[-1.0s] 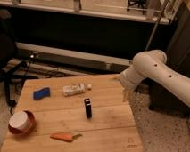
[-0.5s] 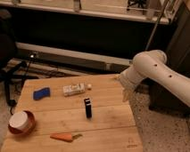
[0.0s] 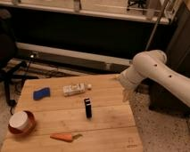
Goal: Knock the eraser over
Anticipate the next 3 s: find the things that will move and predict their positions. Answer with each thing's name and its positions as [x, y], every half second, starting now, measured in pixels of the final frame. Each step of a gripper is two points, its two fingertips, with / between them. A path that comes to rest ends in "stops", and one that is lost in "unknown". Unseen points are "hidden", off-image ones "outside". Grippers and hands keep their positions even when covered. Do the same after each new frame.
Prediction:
black eraser with white stripes: [88, 109] [88, 109] [88, 109] [88, 109] [88, 109] [88, 109] [78, 114]
robot's right gripper: [121, 100]/[107, 81] [121, 100]/[107, 81] [121, 100]/[107, 81] [117, 98]/[105, 84] [109, 98]/[105, 96] [97, 105]/[96, 104] [70, 125]/[69, 125]

